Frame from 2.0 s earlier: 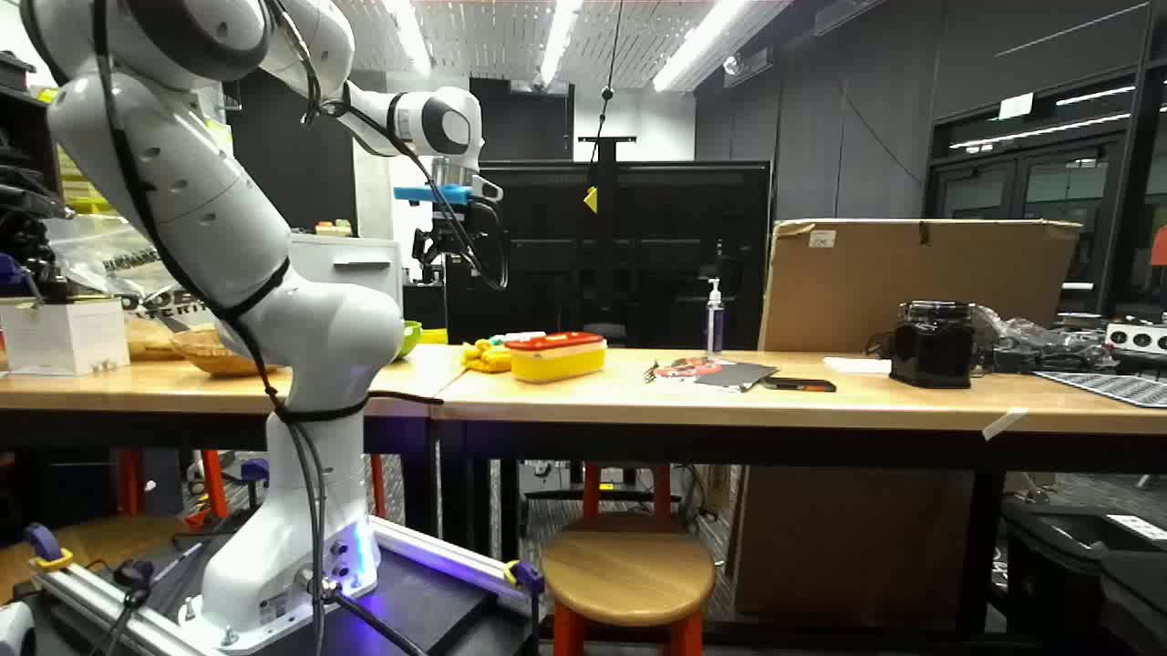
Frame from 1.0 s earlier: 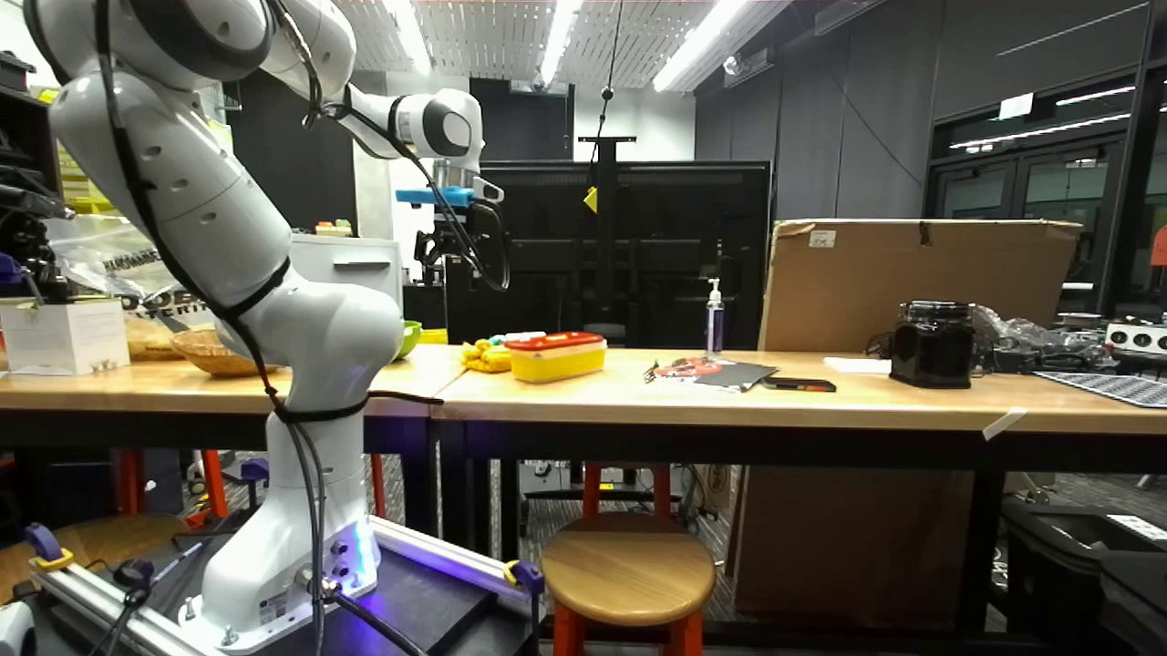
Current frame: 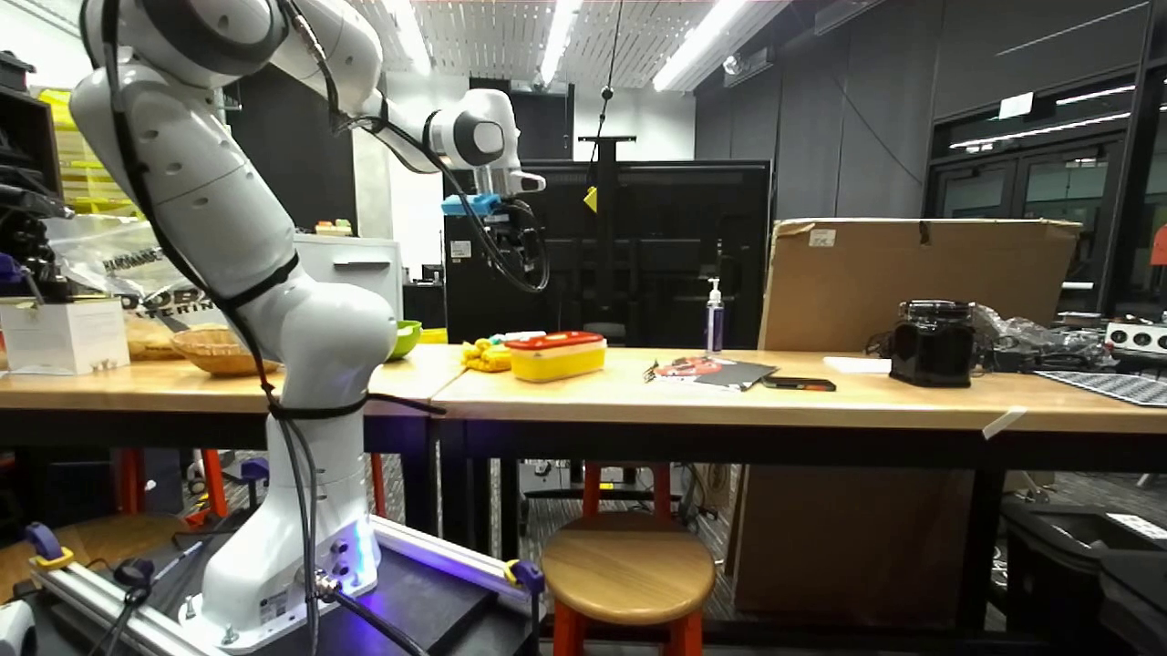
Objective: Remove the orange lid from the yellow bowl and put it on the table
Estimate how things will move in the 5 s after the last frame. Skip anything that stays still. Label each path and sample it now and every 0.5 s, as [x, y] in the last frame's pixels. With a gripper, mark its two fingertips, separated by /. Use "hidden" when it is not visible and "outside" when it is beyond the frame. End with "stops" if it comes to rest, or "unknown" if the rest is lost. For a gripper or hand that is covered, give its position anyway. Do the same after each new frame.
gripper: [527, 282]/[499, 278] [512, 299]/[498, 284] [487, 318]/[484, 299] [457, 319]/[464, 304] [455, 323]/[463, 308] [477, 306]/[482, 284] [477, 309]/[484, 285] [458, 318]/[470, 297] [461, 326]/[477, 305] [470, 328]/[484, 305] [472, 324]/[486, 302]

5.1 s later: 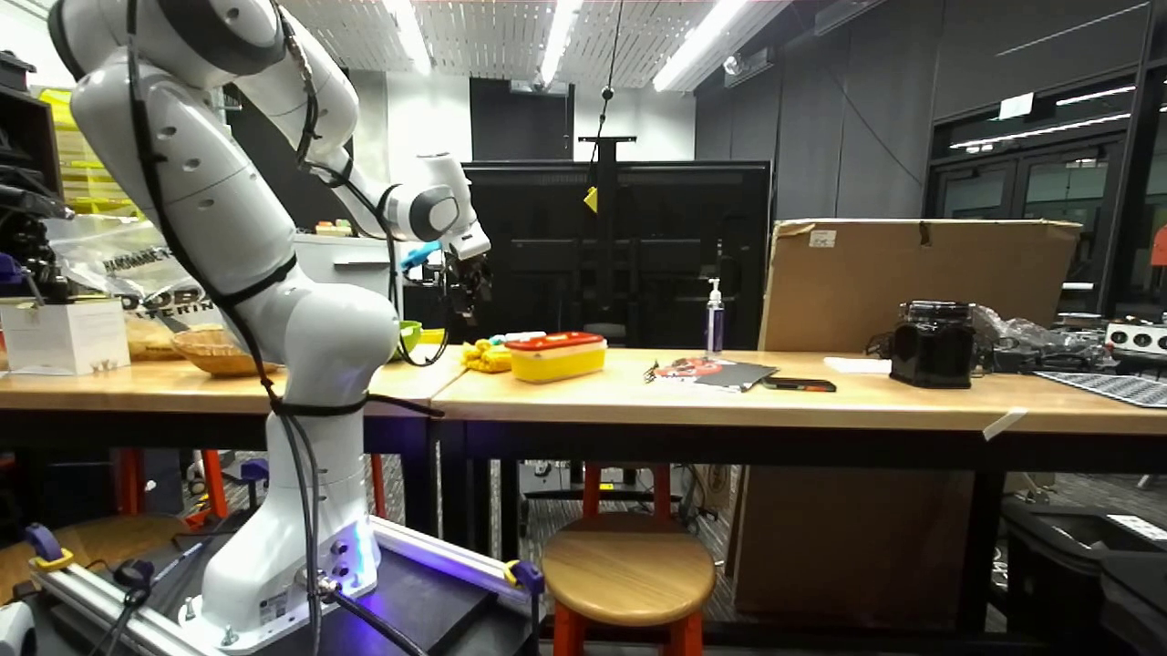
gripper: [474, 322]/[488, 299] [480, 323]/[495, 302] [468, 338]/[489, 320] [486, 318]/[508, 298] [486, 325]/[509, 305] [484, 344]/[508, 325] [489, 360]/[512, 341] [495, 358]/[518, 338] [493, 352]/[516, 330] [493, 348]/[517, 325] [496, 346]/[520, 321]

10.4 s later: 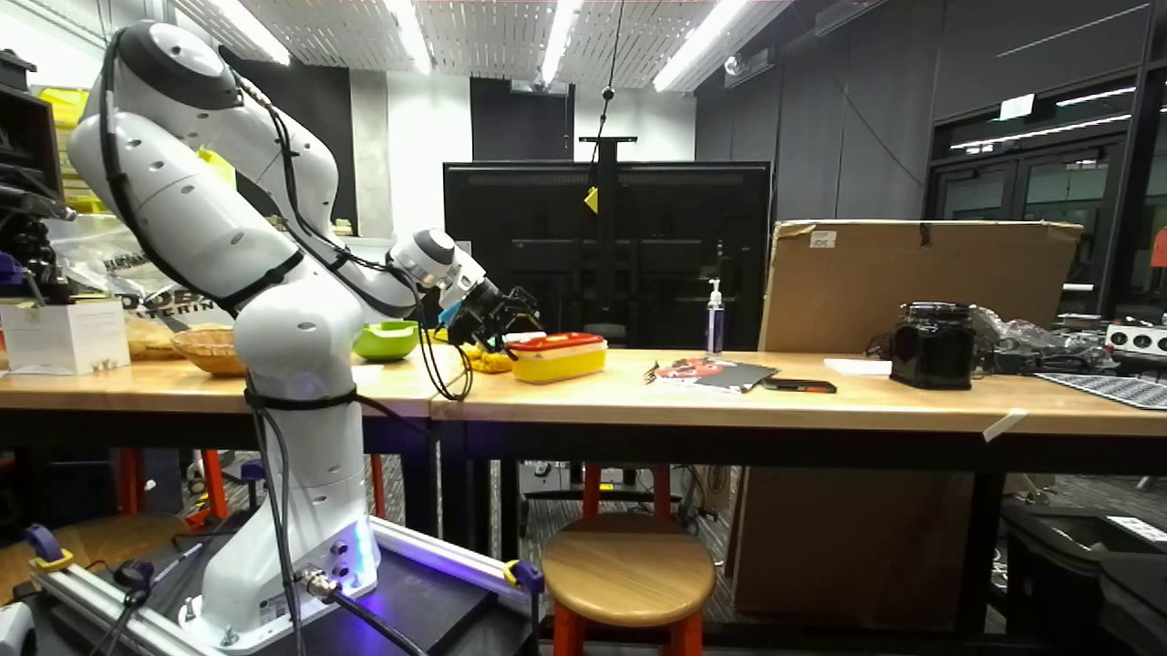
orange lid: [554, 341] [561, 341] [565, 341] [566, 337] [567, 332] [570, 326] [584, 317] [585, 303] [564, 289] [536, 280] [518, 295]
yellow rectangular bowl: [558, 361] [565, 361] [568, 361] [572, 360] [577, 360] [582, 359] [590, 361] stops
gripper: [517, 357]/[542, 328] [526, 355]/[550, 326] [529, 353]/[553, 324] [531, 339]/[551, 308] [543, 332]/[554, 311] [557, 320]/[561, 313] [567, 298]/[570, 293] [565, 282]/[567, 277] [541, 264]/[543, 260] [511, 255]/[512, 250] [493, 272]/[495, 268]

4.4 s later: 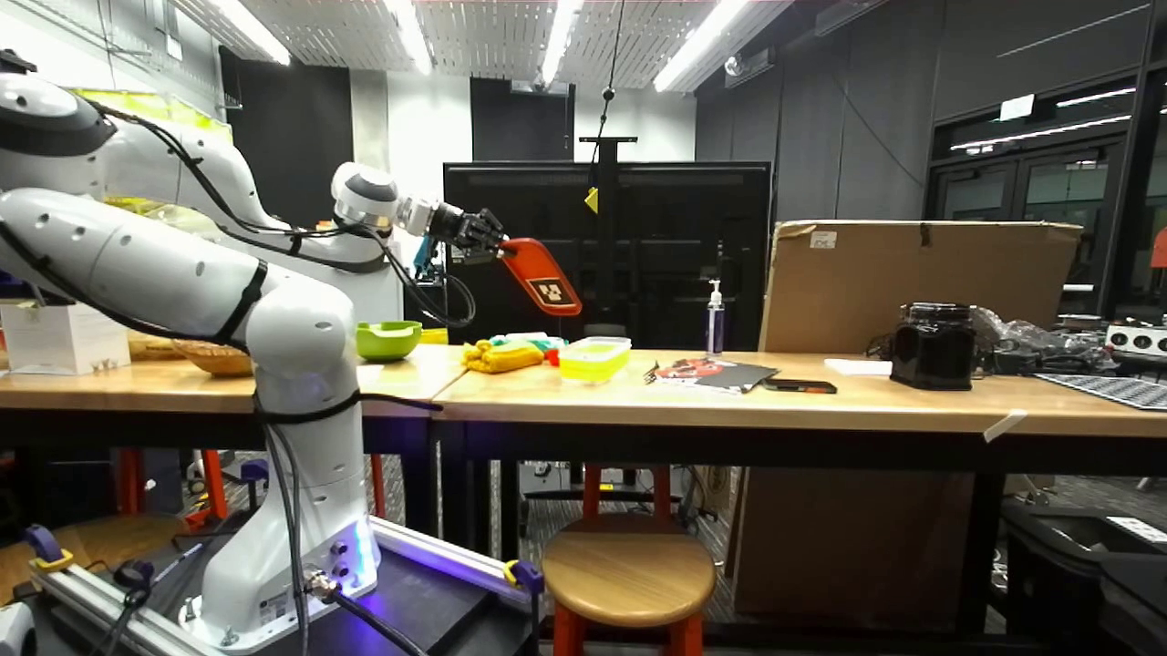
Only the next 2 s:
orange lid: [540, 277] [522, 292] [513, 314] [509, 340] [505, 366]
gripper: [516, 254]/[518, 249] [496, 268]/[498, 264] [486, 287]/[488, 282] [480, 304]/[484, 291] [461, 301]/[468, 276]

